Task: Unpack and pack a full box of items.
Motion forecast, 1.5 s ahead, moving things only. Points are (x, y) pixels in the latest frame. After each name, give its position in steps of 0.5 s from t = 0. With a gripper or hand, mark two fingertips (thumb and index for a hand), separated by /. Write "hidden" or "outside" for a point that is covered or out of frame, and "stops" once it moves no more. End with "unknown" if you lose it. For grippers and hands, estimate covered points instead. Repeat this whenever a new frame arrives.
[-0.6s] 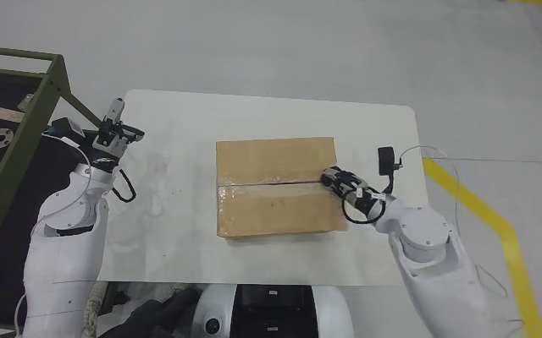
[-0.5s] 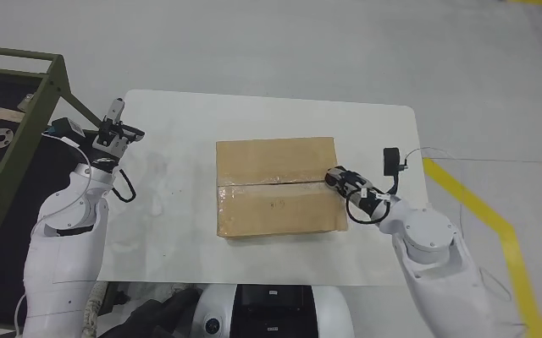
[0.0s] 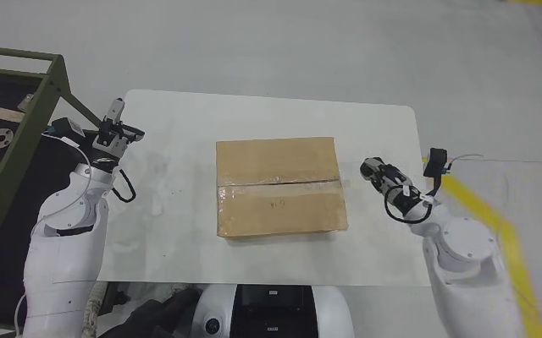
robot's right gripper: (364, 158)/(364, 158) (394, 142)/(394, 142) (403, 128)/(401, 143) (410, 121)/(404, 156)

